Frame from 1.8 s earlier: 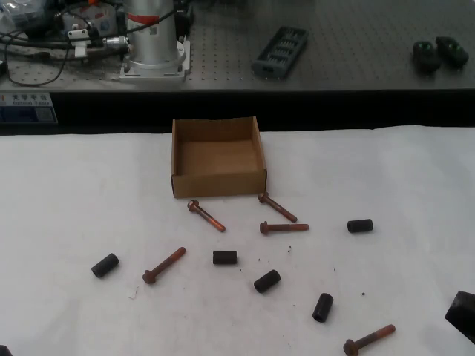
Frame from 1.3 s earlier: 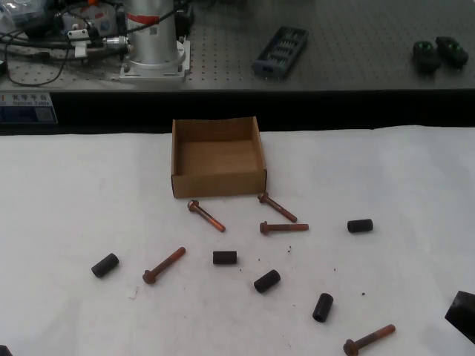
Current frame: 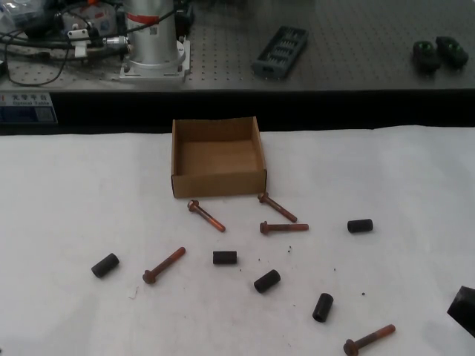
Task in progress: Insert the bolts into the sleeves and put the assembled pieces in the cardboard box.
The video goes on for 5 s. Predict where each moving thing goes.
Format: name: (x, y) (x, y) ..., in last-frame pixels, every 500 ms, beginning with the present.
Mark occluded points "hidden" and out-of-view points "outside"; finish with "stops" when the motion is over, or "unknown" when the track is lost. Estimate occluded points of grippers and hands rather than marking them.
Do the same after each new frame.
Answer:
rusty bolt: (206, 215) (206, 215) (206, 215) (206, 215) (206, 215) (206, 215) (206, 215) (208, 216) (213, 220) (218, 223) (185, 229)
robot's left gripper: outside outside outside (22, 309) (8, 232) (30, 167) (21, 210) (21, 213) (22, 224) (26, 227) (16, 248)
robot's right gripper: outside outside outside outside (396, 221) (257, 179) (214, 196) (207, 188) (209, 216) (216, 219) (200, 215)

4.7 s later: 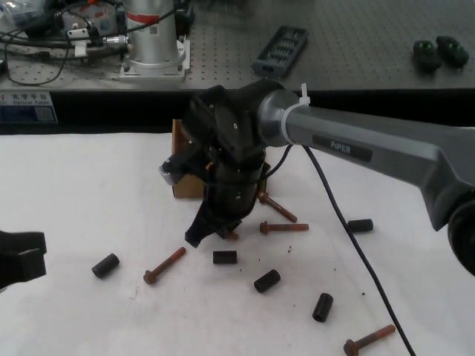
rusty bolt: (220, 224) (161, 232) (136, 329) hidden (126, 354) hidden hidden hidden hidden (126, 354) (126, 354)
robot's left gripper: (23, 247) (4, 242) outside outside (5, 282) (142, 313) (160, 333) (144, 339) (125, 335) (116, 351) (129, 350)
robot's right gripper: (224, 225) (167, 235) (135, 327) (138, 348) (212, 226) (340, 191) (360, 197) (360, 197) (370, 233) (376, 211) (376, 214)

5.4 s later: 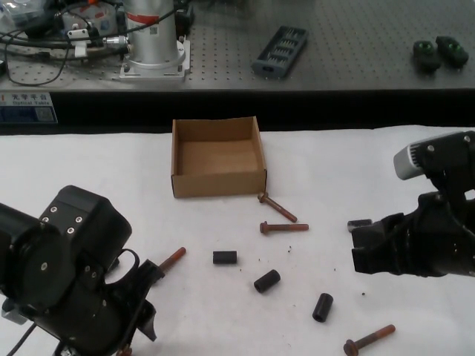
rusty bolt: (126, 354) hidden hidden hidden hidden (162, 145) (189, 158) (214, 170) (216, 169) (185, 125) (169, 92)
black sleeve: (323, 307) (323, 307) (323, 307) (323, 307) (323, 307) (323, 307) (323, 307) (323, 307) (325, 309) (314, 263) (305, 231)
robot's left gripper: (127, 352) outside outside (183, 293) (179, 193) (151, 143) (186, 165) (203, 163) (205, 164) (195, 148) (145, 76)
robot's right gripper: (378, 234) (377, 229) (375, 223) (378, 244) (347, 297) (337, 275) (329, 298) (326, 312) (326, 313) (326, 307) (316, 237)

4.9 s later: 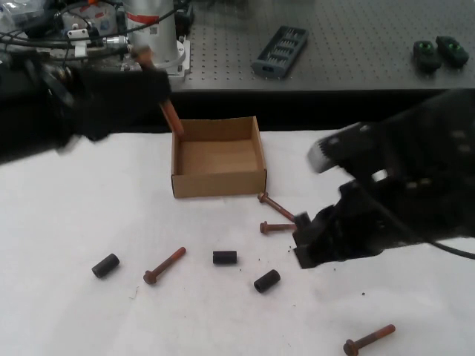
rusty bolt: (160, 90) (208, 97) (234, 139) (233, 151) (230, 160) (226, 162) (228, 157) (235, 151) (250, 168) (248, 165) (246, 165)
black sleeve: (305, 227) (305, 245) (289, 244) (274, 242) (264, 233) (258, 237) (254, 237) (249, 233) (244, 221) (246, 224) (248, 221)
robot's left gripper: (148, 94) (188, 85) (225, 138) (221, 159) (223, 147) (219, 154) (220, 155) (230, 145) (243, 162) (239, 158) (239, 158)
robot's right gripper: (314, 231) (317, 255) (299, 250) (280, 244) (277, 243) (270, 257) (266, 246) (260, 243) (256, 232) stops

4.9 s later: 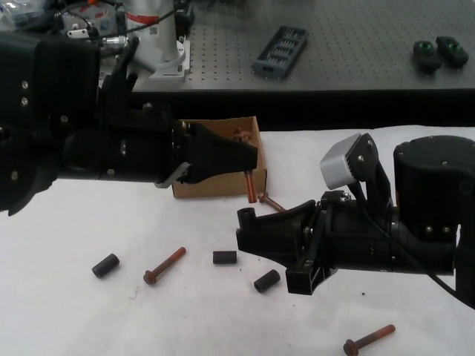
rusty bolt: (246, 165) (245, 165) (244, 174) (245, 190) (249, 192) (251, 185) (242, 167) (233, 148) (219, 150) (201, 163) (187, 166)
black sleeve: (248, 222) (250, 217) (250, 213) (247, 212) (249, 200) (250, 176) (242, 159) (233, 142) (219, 147) (201, 163) (188, 167)
robot's left gripper: (239, 158) (237, 156) (235, 163) (235, 186) (232, 184) (186, 132) (152, 148) (152, 151) (152, 152) (151, 157) (150, 157)
robot's right gripper: (260, 233) (263, 229) (261, 220) (258, 221) (256, 215) (277, 147) (235, 116) (232, 134) (232, 134) (235, 135) (259, 163)

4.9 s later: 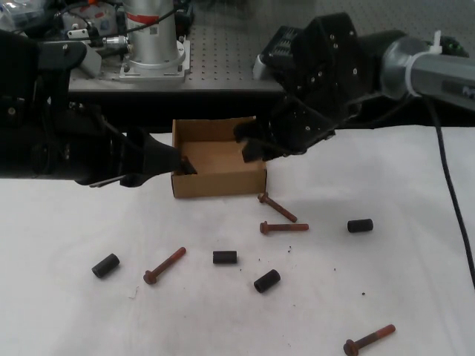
rusty bolt: (284, 228) (284, 228) (284, 228) (284, 228) (284, 228) (284, 228) (284, 230) (286, 234) (284, 243) (264, 266) (231, 296)
robot's left gripper: (151, 157) (149, 156) (146, 174) (143, 186) (143, 186) (143, 186) (143, 186) (142, 185) (142, 185) (82, 184) (17, 193)
robot's right gripper: (258, 154) (255, 213) (275, 177) (270, 170) (277, 202) (282, 224) (281, 223) (285, 230) (286, 241) (243, 239) (188, 287)

